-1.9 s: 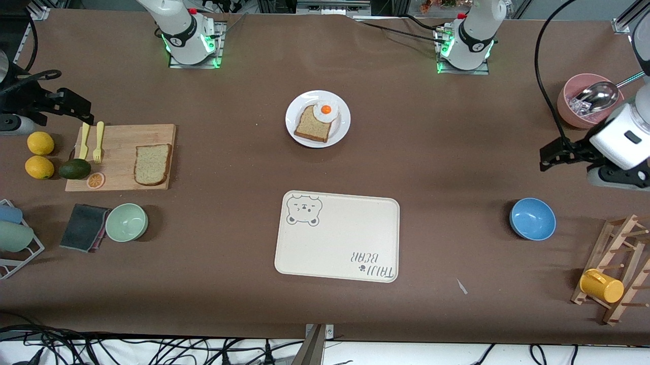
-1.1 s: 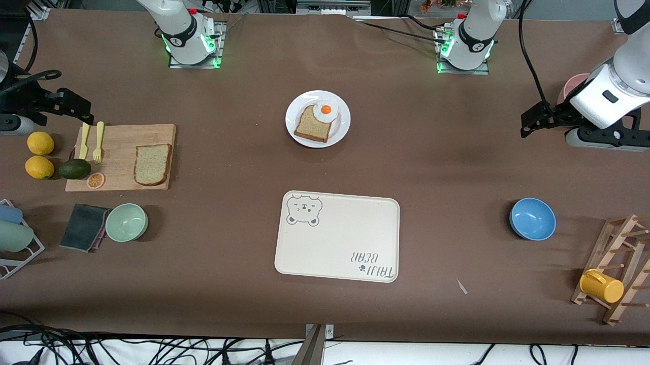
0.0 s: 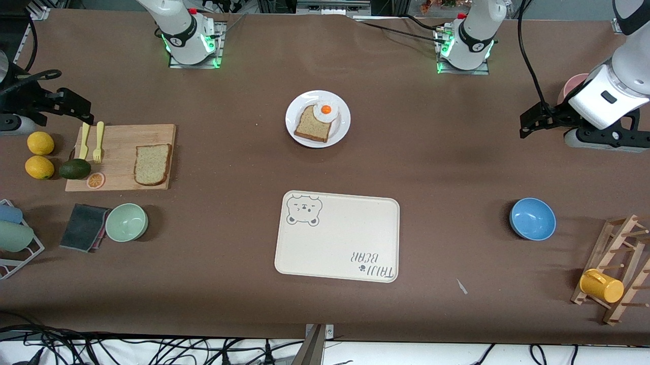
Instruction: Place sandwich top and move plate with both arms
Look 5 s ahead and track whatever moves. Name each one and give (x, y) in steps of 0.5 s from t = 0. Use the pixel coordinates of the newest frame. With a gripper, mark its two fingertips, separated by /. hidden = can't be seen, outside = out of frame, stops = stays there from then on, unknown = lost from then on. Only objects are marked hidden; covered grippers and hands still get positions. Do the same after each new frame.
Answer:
robot's right gripper: (48, 122)/(91, 121) (49, 122)/(91, 121) (48, 122)/(91, 121) (58, 127)/(99, 124) (88, 136)/(124, 135) (119, 155)/(151, 153) (144, 162)/(160, 161) (158, 165)/(166, 164) (162, 165)/(171, 164) stops

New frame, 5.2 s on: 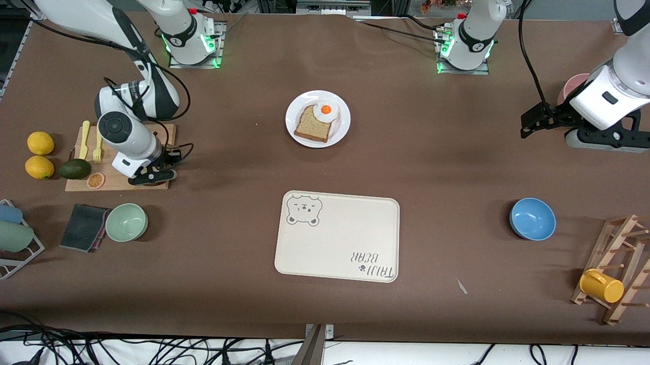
top bread slice: (152, 164) (152, 164) (152, 166) (156, 168) (185, 159) (241, 137) (282, 126) (303, 122) (310, 119) stops
robot's right gripper: (162, 166)/(172, 164) (163, 166)/(165, 165) (162, 166)/(165, 166) (162, 164)/(164, 164) (191, 156)/(194, 156) (255, 134)/(258, 134) (301, 123)/(303, 124) (315, 123)/(317, 124) (321, 116)/(323, 117) (317, 115)/(320, 116) (311, 117)/(331, 126)

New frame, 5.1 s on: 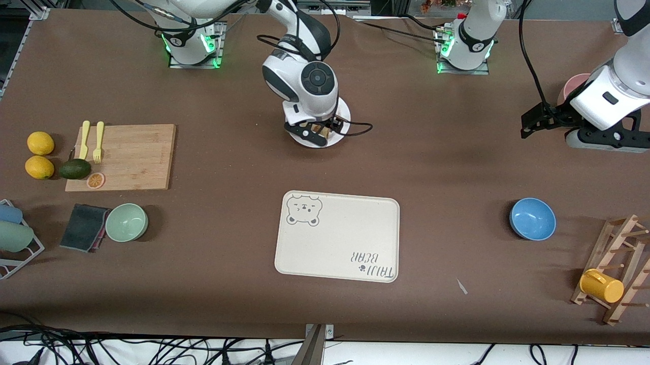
robot's left gripper: (523, 134)/(563, 138) (523, 133)/(563, 137) (517, 135)/(556, 139) (461, 139)/(493, 147) (395, 143)/(418, 151) (359, 129)/(376, 141) (339, 123)/(353, 134) (338, 125)/(349, 136) (338, 124)/(345, 133) (337, 125)/(338, 126) (338, 127)/(339, 128)
robot's right gripper: (307, 118)/(330, 129) (270, 140)/(299, 152) (193, 152)/(228, 157) (95, 131)/(135, 132) (71, 124)/(111, 126) (76, 132)/(115, 134) (78, 132)/(117, 134) (81, 134)/(119, 135) stops

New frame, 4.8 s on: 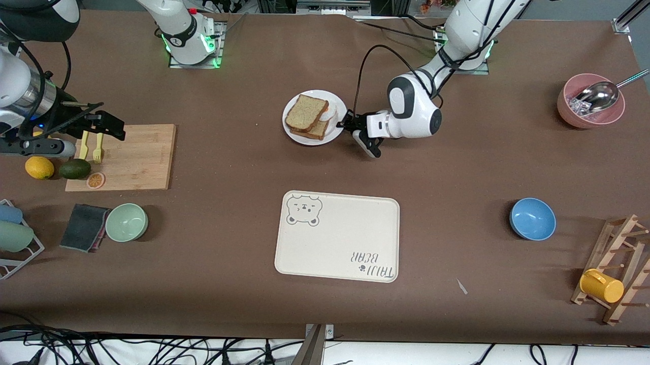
top bread slice: (306, 114) (310, 126) (308, 163) (325, 221) (324, 226) (327, 221) stops
white plate: (315, 118) (318, 130) (318, 165) (335, 221) (334, 226) (336, 221) stops
bottom bread slice: (311, 122) (315, 135) (316, 172) (335, 230) (334, 234) (336, 228) stops
fried egg: (322, 109) (327, 121) (327, 155) (340, 209) (339, 214) (341, 210) stops
robot's left gripper: (337, 125)/(338, 126) (343, 135)/(344, 136) (347, 170)/(348, 170) (364, 221)/(364, 221) (360, 223)/(361, 224) (362, 220)/(363, 220) (361, 218)/(365, 221) (370, 220)/(378, 227) (379, 215)/(393, 224) (403, 216)/(422, 226) (423, 208)/(448, 218)

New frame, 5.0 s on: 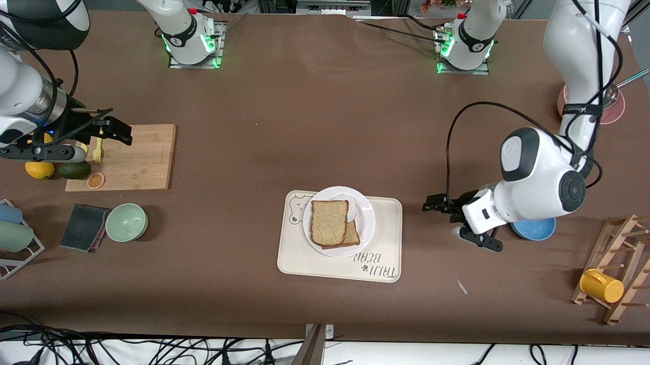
robot's left gripper: (424, 207)/(448, 218) (460, 180)/(492, 189) (500, 147)/(538, 152) (518, 120)/(557, 124) (518, 121)/(556, 124) (518, 124)/(557, 127) stops
robot's right gripper: (91, 141)/(129, 142) (91, 141)/(129, 142) (92, 141)/(129, 142) (95, 141)/(132, 142) (95, 141)/(132, 142) (95, 142)/(132, 142) (101, 142)/(139, 142) (116, 141)/(155, 139) (115, 136)/(154, 133) (114, 136)/(152, 133) (105, 127)/(145, 125)

